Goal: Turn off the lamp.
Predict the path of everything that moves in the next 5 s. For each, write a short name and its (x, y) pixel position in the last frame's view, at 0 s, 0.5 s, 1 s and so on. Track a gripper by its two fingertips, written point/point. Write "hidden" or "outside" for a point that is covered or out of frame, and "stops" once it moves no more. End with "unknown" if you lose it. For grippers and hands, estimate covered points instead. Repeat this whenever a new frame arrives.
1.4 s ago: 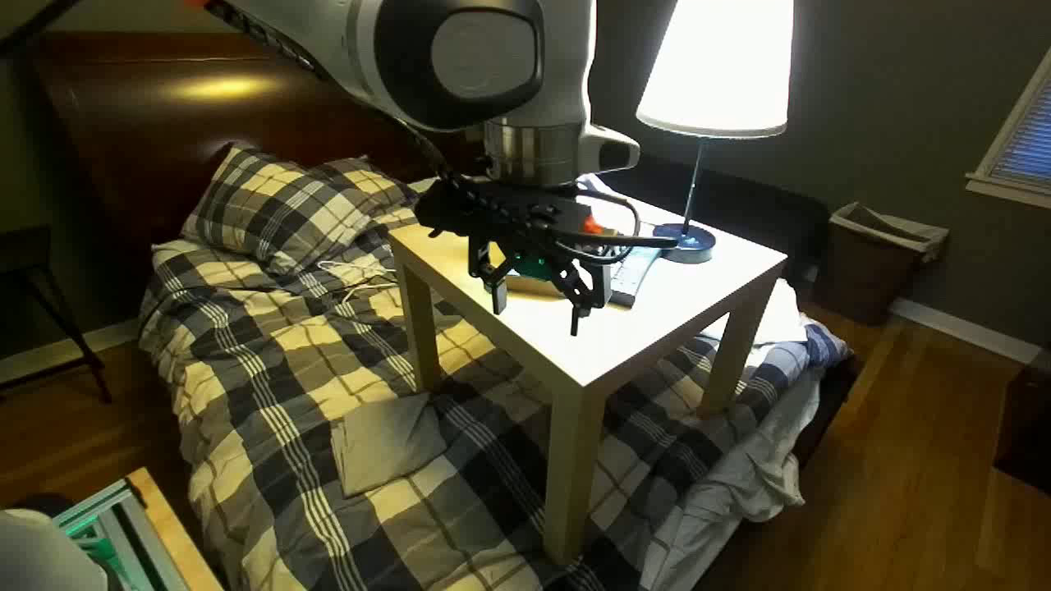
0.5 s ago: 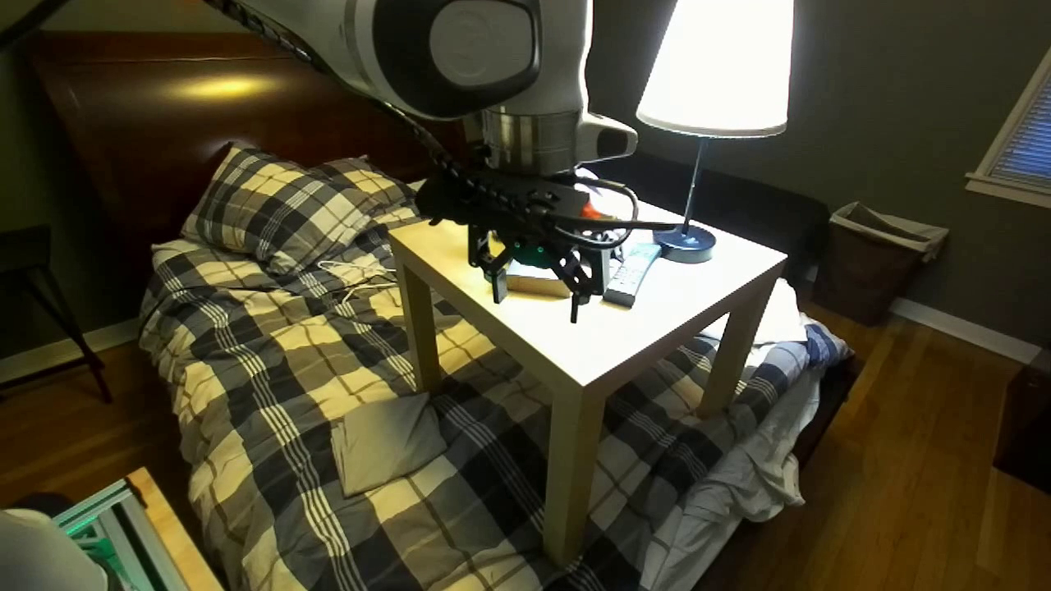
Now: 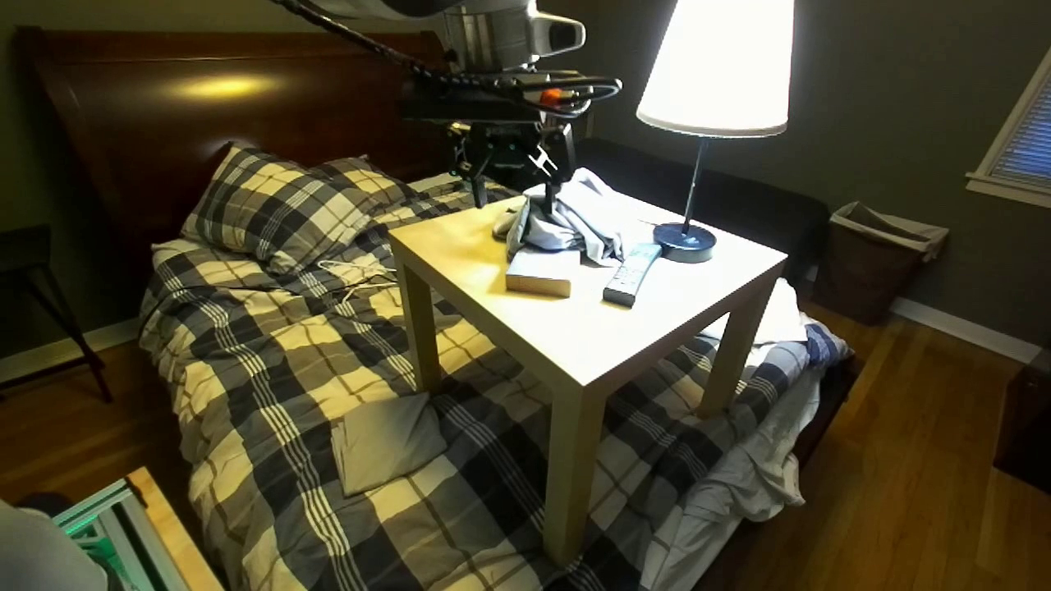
gripper: (551, 211)/(486, 207) (525, 158)/(469, 158) (522, 135)/(472, 135) (526, 126)/(480, 125) (527, 125)/(481, 124) (534, 118)/(489, 117) (540, 132)/(506, 131) (538, 154)/(530, 153) (538, 169)/(537, 169) (548, 179)/(547, 179) (554, 184)/(554, 184)

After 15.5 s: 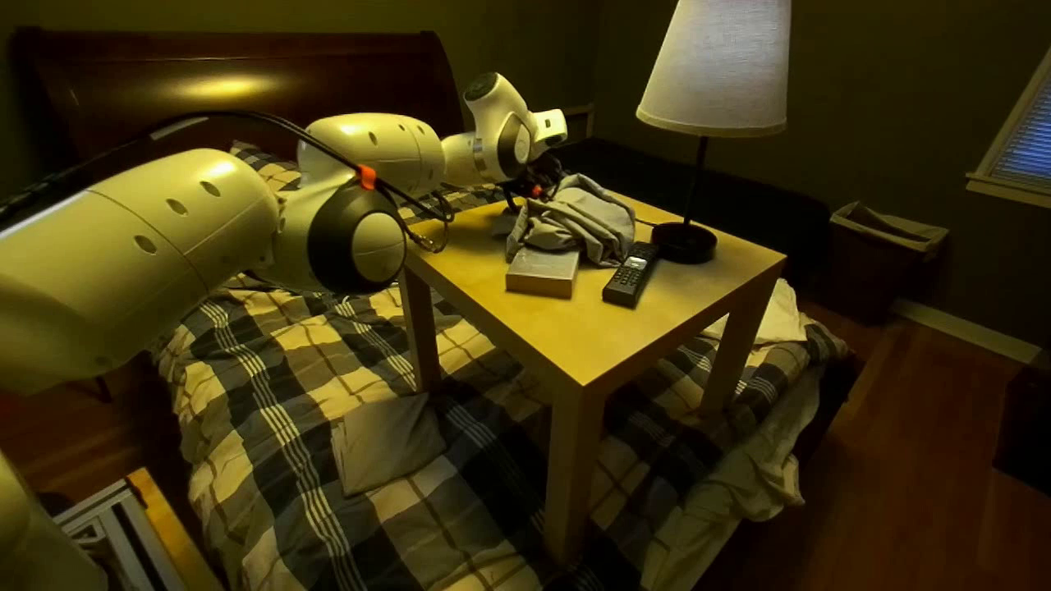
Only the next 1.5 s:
gripper: (566, 189)/(566, 189) (566, 181)/(566, 181) (542, 149)/(524, 145) (536, 134)/(495, 126)

